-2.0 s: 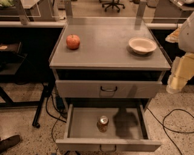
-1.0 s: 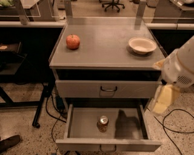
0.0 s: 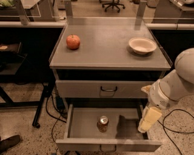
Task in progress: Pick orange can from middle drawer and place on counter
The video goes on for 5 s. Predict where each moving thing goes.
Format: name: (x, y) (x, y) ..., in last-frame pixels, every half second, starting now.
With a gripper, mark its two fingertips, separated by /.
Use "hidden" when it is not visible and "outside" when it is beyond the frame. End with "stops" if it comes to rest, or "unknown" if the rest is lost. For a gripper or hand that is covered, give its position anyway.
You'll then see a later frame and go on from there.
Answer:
robot gripper: (141, 131)/(142, 89) (137, 131)/(138, 92) (132, 131)/(133, 97) (127, 135)/(129, 102) (124, 137)/(125, 106) (120, 139)/(121, 109) (116, 141)/(117, 112) (113, 137)/(115, 110) (111, 136)/(114, 109) (110, 135)/(114, 109) (110, 133)/(113, 109)

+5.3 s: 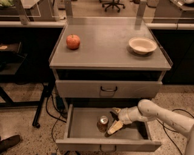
orange can: (103, 124) (103, 124) (103, 124) (103, 124) (103, 124) (103, 124) (103, 123) (104, 122) (109, 120) (112, 118) (112, 114)
robot gripper: (109, 133)/(113, 108) (107, 133)/(111, 109) (105, 134)/(109, 109) (104, 134)/(108, 110) (102, 135)/(106, 111) (100, 131)/(104, 114) (99, 128)/(102, 115) (100, 126)/(103, 115) (104, 124)/(107, 113) (107, 122)/(110, 111) (107, 118)/(110, 107)

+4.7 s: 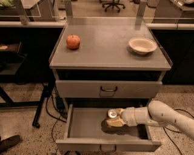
orange can: (112, 118) (113, 111) (113, 102) (112, 97) (110, 92) (109, 86) (109, 81) (113, 69) (114, 64) (113, 56) (108, 43)
robot gripper: (106, 122)/(110, 111) (107, 115)/(110, 104) (107, 106)/(111, 94) (105, 101)/(109, 89) (104, 96)/(108, 83) (102, 91)/(106, 77) (102, 85)/(107, 71) (106, 74)/(111, 60) (107, 69)/(112, 54) (106, 61)/(111, 47) (102, 47)/(107, 33)

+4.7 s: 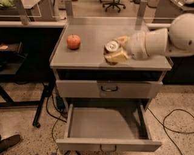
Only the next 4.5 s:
orange can: (112, 53) (106, 38) (103, 32) (101, 33) (100, 35) (99, 37) (98, 40) (98, 42) stops
robot gripper: (105, 57)/(110, 43) (100, 42)/(105, 28) (97, 36)/(102, 23) (95, 35)/(100, 23) (94, 37)/(99, 25) (94, 39)/(99, 27) (94, 41)/(98, 29) (93, 44)/(98, 31) (94, 46)/(98, 31) (94, 48)/(98, 31)

